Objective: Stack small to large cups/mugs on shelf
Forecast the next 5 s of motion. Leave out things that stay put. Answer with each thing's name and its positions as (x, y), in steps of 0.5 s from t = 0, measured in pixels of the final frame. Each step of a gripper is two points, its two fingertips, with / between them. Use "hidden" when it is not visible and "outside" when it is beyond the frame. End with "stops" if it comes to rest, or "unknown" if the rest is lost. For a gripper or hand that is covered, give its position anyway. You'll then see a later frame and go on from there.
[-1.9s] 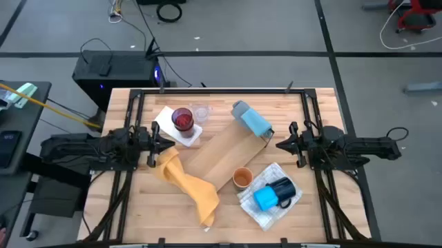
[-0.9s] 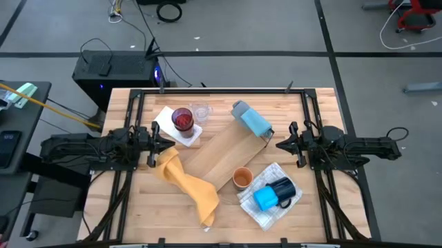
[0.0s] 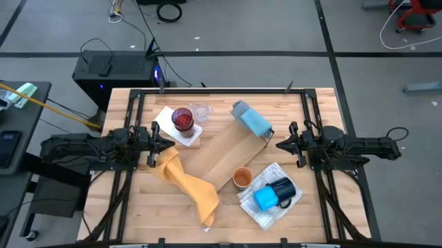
robot's left gripper: (176, 143)/(176, 144) (176, 143)/(176, 144) (176, 143)/(176, 144) (176, 143)/(176, 144) (176, 143)/(176, 145) (176, 143)/(176, 144) (176, 143)/(176, 144) (172, 138)/(172, 140) (161, 122)/(161, 124) (175, 109)/(175, 111) (181, 96)/(181, 98)
robot's right gripper: (276, 146)/(276, 145) (276, 146)/(276, 145) (276, 146)/(276, 145) (276, 146)/(276, 145) (276, 146)/(276, 145) (276, 146)/(276, 145) (276, 146)/(276, 145) (276, 146)/(276, 145) (277, 145)/(276, 144) (286, 137)/(285, 136) (326, 114)/(326, 113)

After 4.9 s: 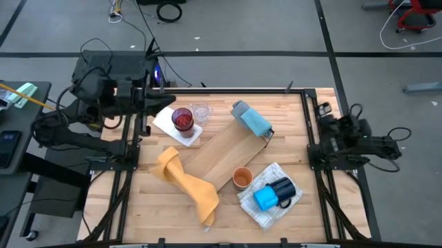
robot's left gripper: (178, 97)/(178, 98) (181, 100)/(181, 101) (178, 114)/(178, 116) (194, 121)/(194, 122) (187, 127)/(189, 131) (183, 120)/(188, 129) (178, 121)/(184, 130) (181, 123)/(185, 132) (184, 123)/(187, 131) (185, 124)/(188, 132) (186, 127)/(186, 129)
robot's right gripper: (320, 119)/(320, 118) (317, 104)/(316, 103) (298, 92)/(297, 91) (298, 90)/(297, 89) (292, 100)/(291, 98) (286, 102)/(285, 99) (279, 101)/(278, 99) stops

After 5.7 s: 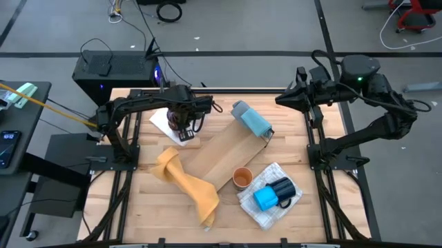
purple translucent cup: (179, 118) (187, 114) (190, 113) (195, 114) (204, 128) (193, 157) (189, 154) stops
robot's left gripper: (180, 124)/(180, 125) (189, 114)/(189, 114) (190, 118)/(190, 118) (188, 111)/(188, 111) (195, 133)/(195, 134) (188, 157)/(188, 158) (189, 157)/(189, 157) (191, 158)/(192, 159) (193, 159)/(193, 160) (195, 161)/(195, 161) (194, 164)/(195, 165)

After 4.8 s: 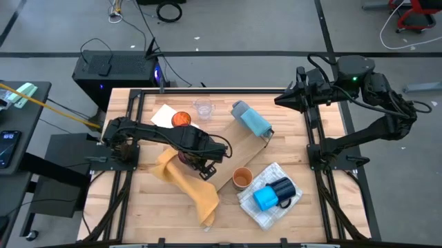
robot's left gripper: (196, 164)/(197, 164) (195, 165)/(195, 166) (195, 166)/(196, 167) (192, 164)/(196, 168) (190, 162)/(196, 170) (189, 157)/(194, 164) (203, 142)/(208, 149) (233, 102)/(241, 111) (251, 133)/(256, 142) (246, 153)/(247, 163) (249, 123)/(249, 136)
robot's right gripper: (275, 103)/(274, 101) (275, 103)/(274, 101) (275, 103)/(274, 101) (275, 104)/(274, 101) (275, 104)/(274, 101) (275, 104)/(274, 101) (275, 104)/(274, 101) (278, 103)/(277, 101) (298, 92)/(298, 90) (296, 90)/(295, 88) (307, 114)/(305, 112)

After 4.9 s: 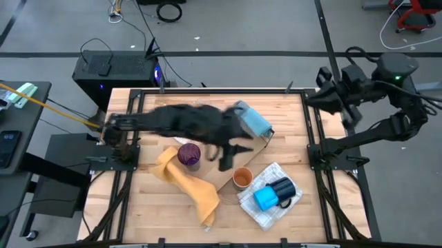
robot's left gripper: (252, 138)/(252, 149) (167, 89)/(168, 98) (124, 97)/(124, 102) (161, 137)/(160, 141) stops
robot's right gripper: (304, 106)/(303, 104) (314, 123)/(312, 120) (288, 113)/(287, 111) (251, 129)/(250, 127) (243, 169)/(243, 166) (239, 174)/(238, 166) (243, 174)/(242, 166) (241, 174)/(241, 166) (242, 176)/(241, 168) (242, 176)/(241, 168) (241, 179)/(241, 172)

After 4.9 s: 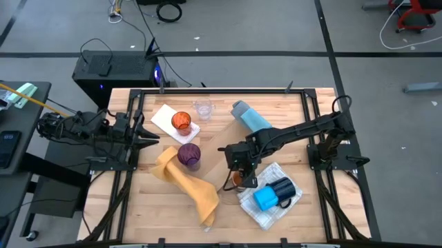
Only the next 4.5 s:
terracotta-coloured cup: (242, 179) (241, 180) (241, 180) (241, 173) (244, 170) (247, 170) (249, 170) (247, 176) stops
dark metal cup: (241, 183) (240, 186) (237, 192) (233, 190) (231, 187) stops
robot's right gripper: (241, 179)/(241, 171) (241, 177)/(241, 176) (239, 175)/(239, 175) (241, 169)/(241, 168) (242, 165)/(242, 165) (251, 147)/(251, 147) (253, 157)/(253, 157) (249, 169)/(249, 169) stops

